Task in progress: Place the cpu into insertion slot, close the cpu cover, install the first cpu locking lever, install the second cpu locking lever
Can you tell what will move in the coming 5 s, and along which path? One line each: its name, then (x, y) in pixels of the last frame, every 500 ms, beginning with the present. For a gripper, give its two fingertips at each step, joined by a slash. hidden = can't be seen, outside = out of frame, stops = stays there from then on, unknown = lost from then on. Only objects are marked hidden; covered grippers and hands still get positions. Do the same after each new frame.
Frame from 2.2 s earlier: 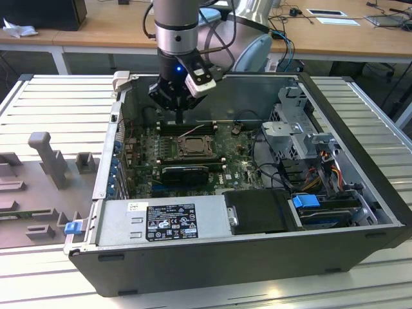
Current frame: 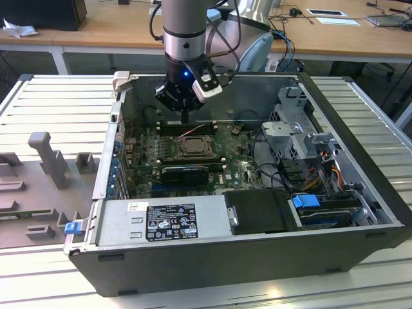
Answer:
gripper: (185, 123)/(185, 123) (187, 124)/(187, 124) (188, 124)/(188, 124) (191, 126)/(191, 126) (193, 127)/(193, 127) (194, 128)/(194, 128) (197, 128)/(196, 128) (198, 129)/(198, 129) (199, 130)/(199, 130) stops

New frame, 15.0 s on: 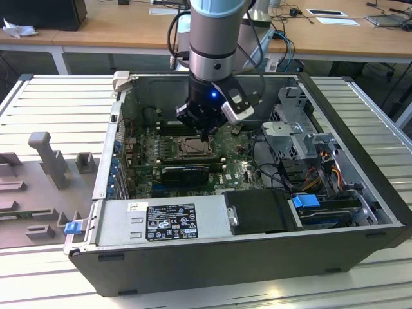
gripper: (204, 140)/(204, 140) (205, 144)/(204, 144) (202, 145)/(202, 145) (202, 144)/(202, 144) (202, 145)/(202, 145) (202, 146)/(202, 146) (199, 147)/(199, 147) (192, 148)/(192, 148) (188, 153)/(187, 153) (186, 157)/(186, 157) (185, 157)/(184, 157)

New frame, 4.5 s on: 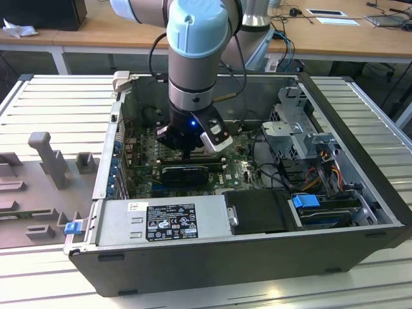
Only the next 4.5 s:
gripper: (186, 157)/(186, 157) (185, 157)/(184, 157) (183, 159)/(183, 159) (183, 158)/(182, 158) (178, 157)/(178, 157) stops

